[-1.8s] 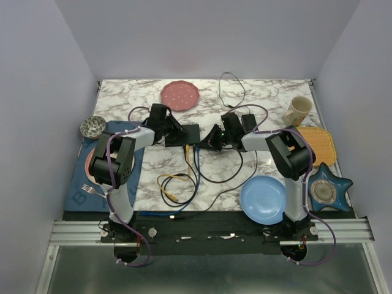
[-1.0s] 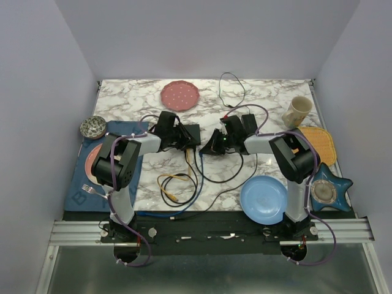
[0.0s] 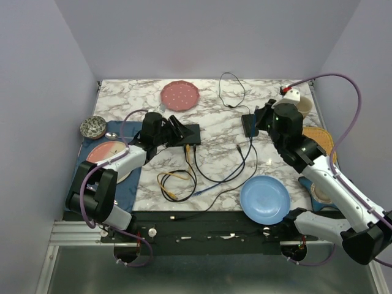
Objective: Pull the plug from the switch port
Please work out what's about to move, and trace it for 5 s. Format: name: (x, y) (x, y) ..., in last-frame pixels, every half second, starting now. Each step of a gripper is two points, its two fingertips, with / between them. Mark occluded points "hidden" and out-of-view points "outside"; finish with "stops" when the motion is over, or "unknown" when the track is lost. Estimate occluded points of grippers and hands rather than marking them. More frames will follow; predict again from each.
blue ethernet cable: (236, 164) (247, 157) (235, 161) (231, 163) (221, 143) (214, 126) hidden (134, 102) stops
robot's left gripper: (188, 136)/(194, 132) (185, 137)/(191, 133) (213, 143)/(227, 146) (233, 151)/(248, 159) (236, 151)/(236, 151) (205, 83)/(205, 83) (167, 57)/(167, 57) (139, 83)/(156, 79) (155, 91)/(172, 85) (183, 123)/(187, 121) (183, 129)/(188, 127)
robot's right gripper: (258, 111)/(258, 111) (281, 110)/(281, 110) (256, 132)/(256, 132) (246, 135)/(246, 135) (248, 133)/(252, 135) (251, 131)/(257, 133) (245, 138)/(251, 140) (238, 142)/(243, 144) (221, 140)/(226, 141) (201, 143)/(206, 146) (197, 144)/(201, 147)

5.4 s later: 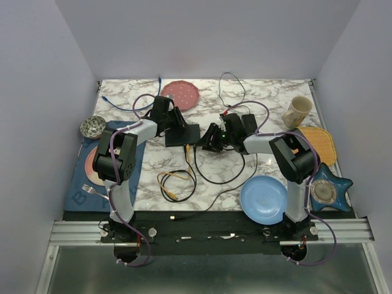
robot's left gripper: (183, 130)/(189, 127) (185, 130)/(190, 128) (184, 131)/(189, 129) (170, 130)/(176, 126) (171, 133)/(176, 130) (164, 132)/(170, 128) (174, 131)/(178, 128) (179, 133)/(183, 130) (181, 133)/(185, 131) (186, 140)/(190, 137) (193, 146)/(197, 144)
robot's right gripper: (196, 145)/(202, 148) (193, 144)/(197, 147) (192, 143)/(195, 146) (191, 146)/(194, 150) (191, 146)/(194, 150) (196, 150)/(199, 153) (197, 148)/(200, 151) (195, 144)/(198, 147) (195, 146)/(196, 147) (196, 147)/(196, 147) (198, 150)/(198, 150)

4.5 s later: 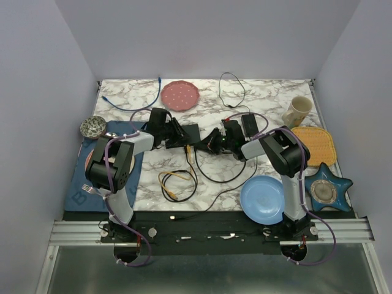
short black ethernet cable: (221, 167) (223, 170) (229, 167) (231, 166) (226, 161) (184, 100) (142, 92) (137, 99) stops
robot's left gripper: (186, 140)/(190, 137) (193, 146)/(197, 144) (192, 134)/(199, 129) (211, 151)/(219, 149) (215, 155)/(215, 155) (179, 89)/(179, 89) (129, 84)/(137, 75) (146, 100)/(158, 88) (173, 139)/(184, 132) (176, 138)/(178, 137) (171, 139)/(171, 139)
robot's right gripper: (196, 147)/(196, 147) (198, 150)/(198, 150) (208, 141)/(208, 141) (212, 135)/(212, 135) (218, 135)/(222, 137) (242, 128)/(247, 129) (235, 139)/(240, 141) (225, 140)/(231, 141) (205, 149)/(209, 151) (189, 141)/(193, 144) (188, 147)/(193, 149)

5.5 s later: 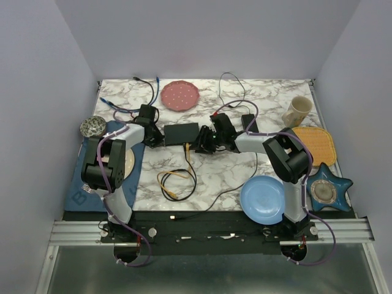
black network switch: (182, 134) (187, 134) (187, 134) (187, 134) (187, 134) (187, 134) (188, 134) (193, 135) stops
yellow ethernet cable: (175, 174) (183, 171) (183, 171) (183, 171) (183, 171) (183, 171) (183, 171) (185, 174) (189, 174) (201, 166) (218, 167)
coiled black cable: (179, 180) (185, 179) (185, 179) (185, 179) (185, 179) (185, 179) (185, 179) (186, 180) (187, 179) (191, 176) (200, 175)
robot's left gripper: (163, 144)/(163, 144) (169, 146)/(169, 146) (180, 133)/(180, 133) (186, 137)/(186, 137) (186, 137)/(186, 137) (186, 137)/(186, 137) (187, 145)/(187, 145) (190, 148)/(190, 148) (190, 143)/(190, 143) (182, 130)/(193, 122) (188, 139)/(201, 135)
robot's right gripper: (190, 149)/(195, 151) (192, 148)/(197, 151) (194, 144)/(199, 147) (192, 143)/(195, 146) (193, 144)/(195, 146) (195, 145)/(195, 145) (195, 146)/(195, 146) (198, 149)/(198, 149) (205, 153)/(205, 153) (224, 132)/(224, 132) (246, 138)/(246, 138)

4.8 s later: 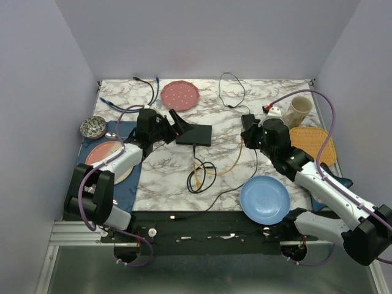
yellow ethernet cable: (217, 167) (218, 168) (219, 168) (222, 169) (222, 145) (197, 92) (151, 89) (139, 97) (130, 103) stops
coiled black cable: (201, 175) (198, 176) (193, 176) (189, 175) (194, 175) stops
robot's left gripper: (182, 135)/(193, 128) (212, 141)/(227, 148) (216, 160)/(227, 170) (236, 169)/(236, 169) (245, 144)/(245, 144) (208, 70)/(208, 70) (160, 65)/(160, 65) (126, 76)/(139, 64) (171, 109)/(184, 103) (173, 129)/(175, 129) (178, 131)/(178, 131)
robot's right gripper: (244, 133)/(244, 133) (237, 145)/(237, 145) (230, 139)/(230, 139) (238, 132)/(245, 134) (251, 130)/(258, 133) (244, 144)/(252, 146) (241, 145)/(248, 147) (235, 148)/(242, 149) (211, 147)/(217, 148) (208, 154)/(211, 155) (208, 155)/(211, 156)

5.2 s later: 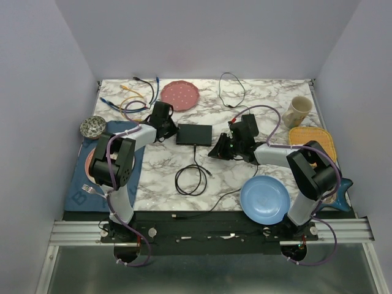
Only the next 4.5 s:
black network switch: (194, 135) (202, 142) (202, 143) (202, 143) (202, 143) (202, 143) (202, 143) (202, 143) (204, 142) (205, 140)
coiled black cable: (192, 176) (195, 179) (200, 183) (200, 183) (200, 183) (200, 183) (200, 183) (200, 183) (201, 185) (204, 192)
robot's left gripper: (178, 133)/(178, 133) (184, 141)/(184, 141) (191, 143)/(191, 143) (200, 146)/(200, 146) (200, 146)/(200, 146) (200, 146)/(200, 146) (201, 145)/(201, 145) (200, 155)/(200, 155) (202, 158)/(202, 158) (190, 154)/(201, 148)
robot's right gripper: (209, 155)/(211, 156) (213, 152)/(216, 153) (208, 153)/(213, 156) (204, 154)/(209, 156) (204, 151)/(207, 153) (206, 152)/(208, 153) (207, 152)/(207, 152) (207, 153)/(207, 153) (210, 158)/(210, 158) (216, 150)/(216, 150)

